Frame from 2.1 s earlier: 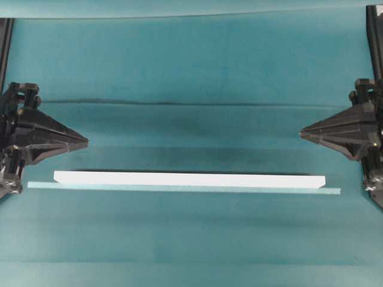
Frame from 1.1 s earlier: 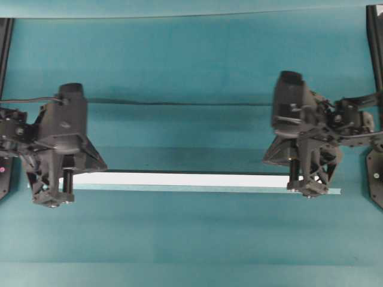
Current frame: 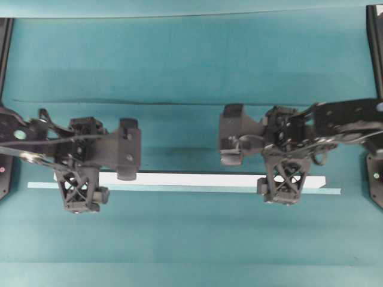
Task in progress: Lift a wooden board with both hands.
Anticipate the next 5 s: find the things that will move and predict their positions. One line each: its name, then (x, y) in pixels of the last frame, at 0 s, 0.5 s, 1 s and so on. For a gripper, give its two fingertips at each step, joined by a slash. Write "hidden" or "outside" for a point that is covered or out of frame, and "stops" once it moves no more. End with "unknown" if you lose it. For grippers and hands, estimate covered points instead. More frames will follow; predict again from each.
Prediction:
long white wooden board: (190, 179) (190, 179) (190, 179) (190, 179) (189, 180) (189, 180) (186, 174) (185, 167) (186, 163) (187, 153) (189, 140)
left gripper: (101, 153)/(99, 184) (112, 158)/(110, 192) (110, 161)/(107, 194) (111, 161)/(109, 194) (111, 168)/(110, 190) (111, 173)/(110, 186) (107, 169)/(105, 182) (101, 163)/(100, 177) (99, 156)/(98, 171) (92, 144)/(90, 160) (84, 129)/(82, 148)
right gripper: (271, 148)/(272, 181) (269, 157)/(269, 192) (269, 163)/(268, 197) (267, 164)/(265, 197) (265, 171)/(264, 192) (264, 173)/(263, 187) (264, 167)/(263, 181) (264, 159)/(264, 173) (269, 154)/(268, 169) (278, 144)/(277, 162) (286, 132)/(285, 151)

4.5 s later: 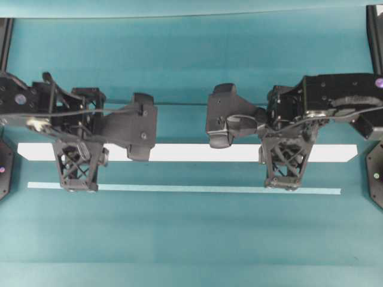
long white wooden board: (187, 152) (189, 140) (189, 128) (189, 120) (189, 114) (190, 114) (191, 123) (192, 142) (194, 158) (193, 165) (192, 173)
left gripper: (92, 143)/(90, 160) (83, 129)/(82, 148) (77, 116)/(76, 138) (73, 108)/(72, 130) (70, 101)/(69, 124) (71, 101)/(70, 125) (79, 112)/(78, 133) (93, 131)/(92, 149) (106, 150)/(104, 166) (109, 157)/(107, 172) (111, 164)/(110, 178)
right gripper: (278, 144)/(277, 161) (286, 132)/(285, 151) (294, 118)/(294, 140) (300, 109)/(299, 132) (304, 102)/(303, 126) (303, 103)/(303, 127) (295, 114)/(294, 135) (282, 135)/(282, 153) (273, 150)/(273, 166) (269, 158)/(268, 174) (265, 166)/(264, 181)

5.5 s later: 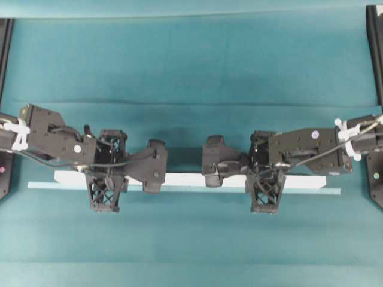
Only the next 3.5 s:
left gripper: (114, 172)/(113, 185) (115, 168)/(113, 189) (116, 165)/(112, 194) (113, 160)/(109, 194) (109, 151)/(105, 186) (114, 132)/(109, 171) (111, 115)/(108, 157) (112, 106)/(109, 149)
right gripper: (261, 175)/(260, 188) (260, 169)/(258, 191) (258, 164)/(257, 193) (258, 159)/(257, 192) (258, 149)/(256, 184) (257, 127)/(254, 164) (273, 108)/(272, 146) (288, 99)/(287, 139)

